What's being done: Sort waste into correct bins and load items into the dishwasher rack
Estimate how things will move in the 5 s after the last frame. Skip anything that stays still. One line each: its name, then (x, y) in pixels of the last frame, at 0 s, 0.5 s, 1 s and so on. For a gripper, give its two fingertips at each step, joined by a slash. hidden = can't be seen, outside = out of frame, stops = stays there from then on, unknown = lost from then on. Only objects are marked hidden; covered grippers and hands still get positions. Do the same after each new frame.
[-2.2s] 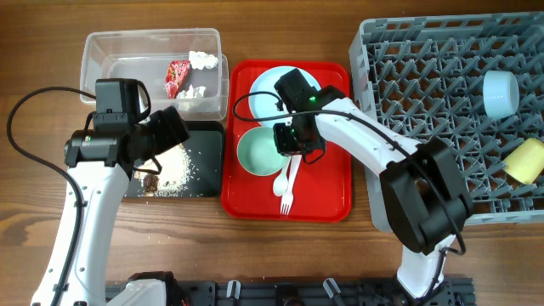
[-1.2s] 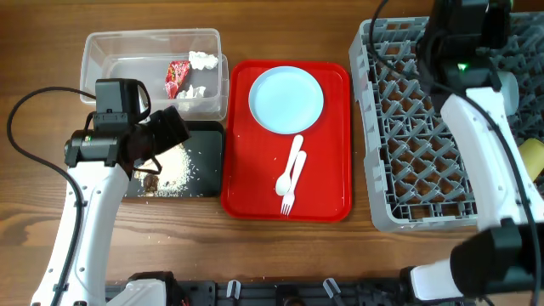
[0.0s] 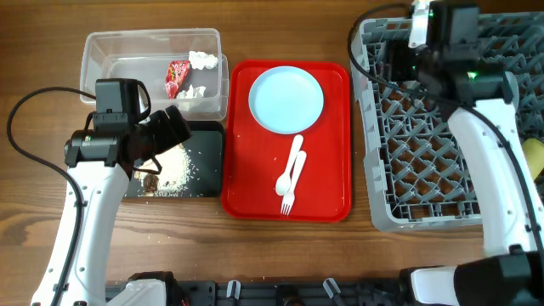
light blue plate: (286, 99) (286, 99) (288, 100) hidden hidden hidden (481, 50) stops
white plastic fork: (293, 183) (293, 183) (293, 183) (293, 183) (293, 183) (293, 183) (293, 183) (293, 183) (298, 183) (316, 174) (325, 167)
robot's right gripper: (386, 53)/(419, 50) (316, 90)/(334, 91) (327, 97)/(327, 97) outside (523, 14)/(523, 14) (459, 30)/(500, 17) (306, 153)/(330, 149) (290, 177)/(311, 173) (298, 176)/(318, 173) (316, 155)/(325, 155) (318, 145)/(340, 143)

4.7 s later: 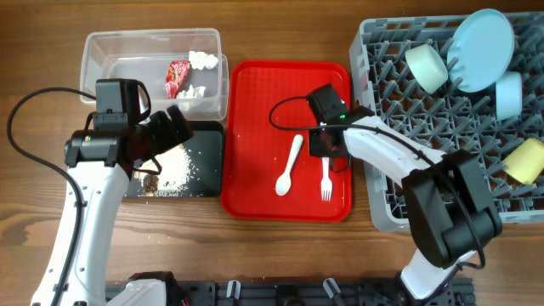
white plastic fork: (326, 168) (324, 166) (324, 165) (324, 165) (323, 165) (324, 164) (350, 149) (391, 124) (387, 144) (382, 142) hidden
robot's right gripper: (323, 145)/(331, 145) (324, 162)/(346, 160) (319, 179)/(336, 179) (322, 183)/(336, 184) (320, 183)/(332, 183) (322, 182)/(331, 182) (328, 159)/(337, 159) (388, 143)/(399, 142) (389, 163)/(401, 163) (381, 151)/(401, 152) (309, 141)/(331, 138)

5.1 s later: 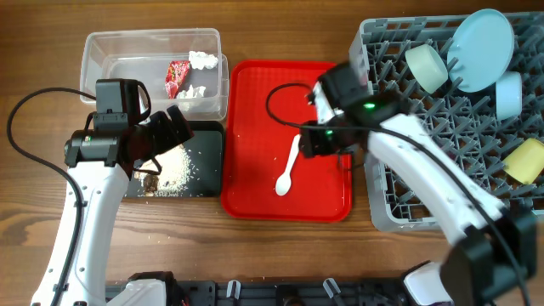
white plastic spoon: (289, 165) (289, 165) (297, 160) (305, 155) (312, 150) (312, 150) (315, 154) (347, 150) (378, 146) (389, 145) (388, 145)
robot's left gripper: (150, 147)/(187, 126) (150, 147)/(187, 126) (150, 147)/(187, 126) (150, 147)/(187, 126) (150, 147)/(187, 126) (150, 147)/(187, 126) (150, 147)/(187, 126) (150, 147)/(187, 126) (150, 147)/(187, 126) (150, 147)/(187, 126) (173, 127)/(212, 116)
robot's right gripper: (300, 150)/(322, 148) (282, 182)/(304, 180) (304, 183)/(320, 182) (315, 159)/(334, 159) (303, 146)/(323, 145) (310, 152)/(320, 151) (317, 157)/(319, 157) (374, 122)/(377, 122) (393, 143)/(396, 143) (384, 144)/(404, 143) (354, 93)/(391, 93)

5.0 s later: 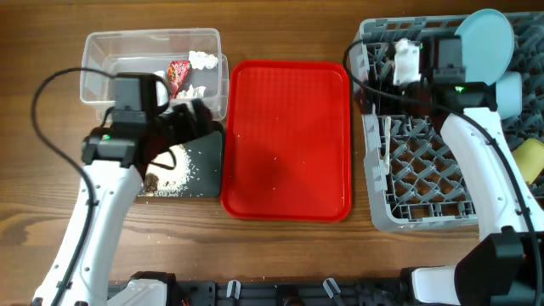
robot's left gripper: (173, 127)/(212, 116) (173, 167)/(214, 158) (158, 170)/(203, 171) (157, 175)/(202, 176) (157, 175)/(203, 176) (157, 175)/(203, 176) (157, 175)/(203, 176) (157, 175)/(203, 176) (154, 176)/(199, 177) (146, 159)/(190, 160) (142, 163)/(185, 161)
robot's right gripper: (354, 93)/(391, 93) (369, 120)/(410, 124) (392, 146)/(441, 146) (391, 145)/(439, 146) (400, 155)/(451, 156) (392, 149)/(442, 144) (382, 156)/(429, 152) stops

